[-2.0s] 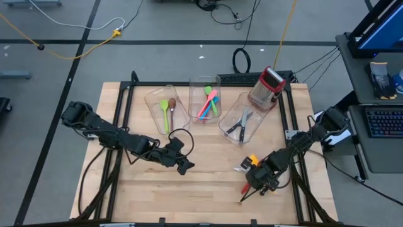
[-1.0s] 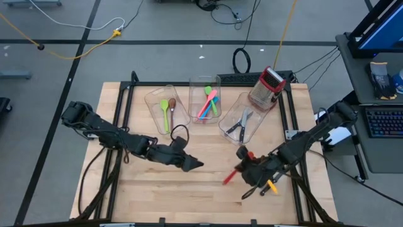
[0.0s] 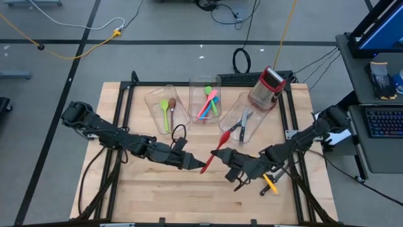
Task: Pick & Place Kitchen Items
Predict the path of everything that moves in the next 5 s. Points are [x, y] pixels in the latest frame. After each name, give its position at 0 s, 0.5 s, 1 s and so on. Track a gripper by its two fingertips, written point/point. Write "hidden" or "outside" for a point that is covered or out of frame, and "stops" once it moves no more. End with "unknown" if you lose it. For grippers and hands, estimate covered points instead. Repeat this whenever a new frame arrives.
red spoon: [215, 152] [214, 151] [215, 153] [215, 156] [200, 143] [186, 129] [171, 116] [170, 112] [169, 108] [171, 111] [173, 111]
robot's left gripper: [202, 165]/[206, 166] [212, 171]/[217, 172] [212, 170]/[218, 173] [215, 169]/[216, 169] [212, 167]/[213, 167] [199, 155]/[200, 155] [173, 129]/[174, 129] [165, 115]/[166, 115] [168, 114]/[168, 114] [172, 117]/[173, 117] [170, 118]/[173, 118]
robot's right gripper: [213, 152]/[212, 152] [210, 150]/[209, 150] [212, 152]/[211, 152] [213, 156]/[212, 155] [215, 158]/[214, 156] [221, 148]/[221, 145] [222, 148]/[223, 144] [224, 165]/[224, 159] [228, 167]/[227, 161] stops

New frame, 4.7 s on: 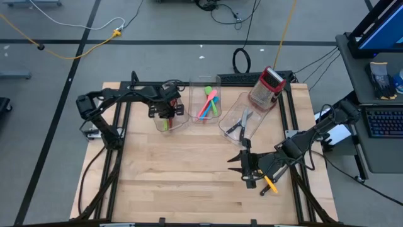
robot's left gripper: [171, 118]/[172, 118] [170, 119]/[174, 118] [172, 113]/[179, 111] [176, 118]/[181, 121] [190, 130]/[191, 139] [189, 141]/[188, 152] stops
robot's right gripper: [229, 167]/[228, 161] [229, 167]/[228, 161] [229, 167]/[229, 161] [239, 170]/[238, 165] [267, 177]/[268, 172] [272, 177]/[275, 172] [267, 184]/[271, 178] [268, 187]/[272, 182] [269, 186]/[273, 182] [270, 187]/[271, 186] [271, 188]/[272, 187]

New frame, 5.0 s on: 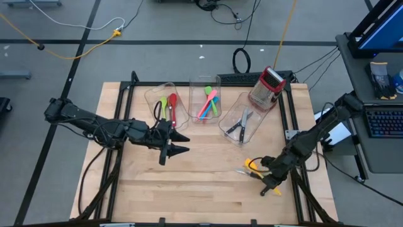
yellow spatula: [262, 176] [247, 168] [242, 158] [238, 147] [236, 140] [234, 140] [233, 136] [222, 114] [207, 95] [203, 93] [204, 96]
robot's left gripper: [191, 140]/[190, 149] [191, 137]/[191, 143] [202, 136]/[203, 139] [225, 141]/[226, 145] [238, 144]/[241, 148] [240, 143]/[241, 144] [239, 140]/[239, 140] [228, 116]/[228, 116] [212, 97]/[212, 97] [206, 97]/[206, 97] [207, 99]/[207, 99]
robot's right gripper: [271, 188]/[272, 187] [253, 185]/[253, 184] [242, 168]/[241, 167] [237, 158]/[236, 157] [237, 157]/[236, 157] [236, 157]/[236, 156] [237, 159]/[236, 157] [243, 171]/[240, 165] [236, 156]/[234, 150] [230, 133]/[230, 127] [230, 128]/[230, 122]

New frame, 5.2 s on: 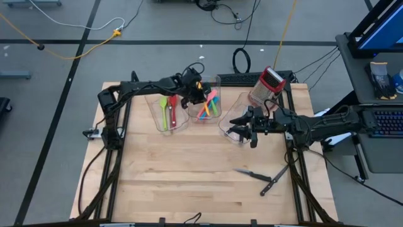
robot's left gripper: [206, 100]/[206, 100] [209, 102]/[209, 102] [210, 104]/[211, 103] [210, 104]/[214, 101] [212, 106]/[217, 104] [207, 114]/[213, 114] [209, 112]/[214, 111] [204, 112]/[210, 111] [205, 114]/[211, 115] [205, 131]/[209, 135] [200, 148]/[204, 154]
robot's right gripper: [230, 128]/[230, 122] [230, 129]/[230, 123] [230, 132]/[230, 126] [231, 135]/[230, 129] [231, 135]/[230, 129] [231, 135]/[230, 129] [231, 134]/[230, 129] [231, 134]/[230, 129] [232, 138]/[230, 132] [244, 163]/[239, 156] [254, 184]/[248, 176]

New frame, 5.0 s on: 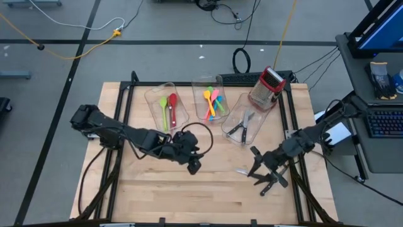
small black-handled knife: [253, 175] [253, 175] [253, 175] [253, 175] [251, 175] [249, 176] [240, 170] [223, 153] [229, 125] [239, 115] [239, 120]
robot's left gripper: [200, 148]/[204, 154] [197, 153]/[200, 159] [187, 147]/[188, 154] [187, 145]/[188, 151] [187, 145]/[188, 152] [187, 146]/[188, 153] [187, 146]/[188, 153] [187, 146]/[188, 153] [187, 139]/[188, 145] [188, 125]/[188, 131] [185, 119]/[184, 125]
robot's right gripper: [254, 184]/[248, 176] [258, 186]/[255, 178] [261, 184]/[260, 177] [262, 180]/[262, 173] [261, 180]/[262, 174] [261, 177]/[262, 173] [247, 190]/[247, 187] [218, 170]/[219, 168] [223, 131]/[225, 131] [239, 124]/[242, 125] [240, 126]/[243, 127]

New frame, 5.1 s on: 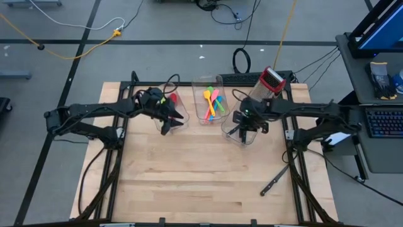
robot's left gripper: [184, 119]/[183, 124] [181, 123]/[181, 128] [180, 130]/[177, 135] [175, 138]/[170, 142] [176, 137]/[171, 141] [183, 131]/[180, 135] [186, 127]/[186, 130] [190, 141]/[187, 146] [180, 147]/[176, 153] [168, 143]/[165, 150] [167, 145]/[164, 151]
robot's right gripper: [240, 128]/[243, 129] [238, 126]/[241, 128] [235, 123]/[239, 126] [235, 122]/[238, 123] [242, 140]/[242, 141] [253, 158]/[253, 158] [263, 170]/[263, 170] [269, 183]/[269, 183] [269, 187]/[269, 187] [271, 187]/[268, 183] [276, 188]/[271, 182]

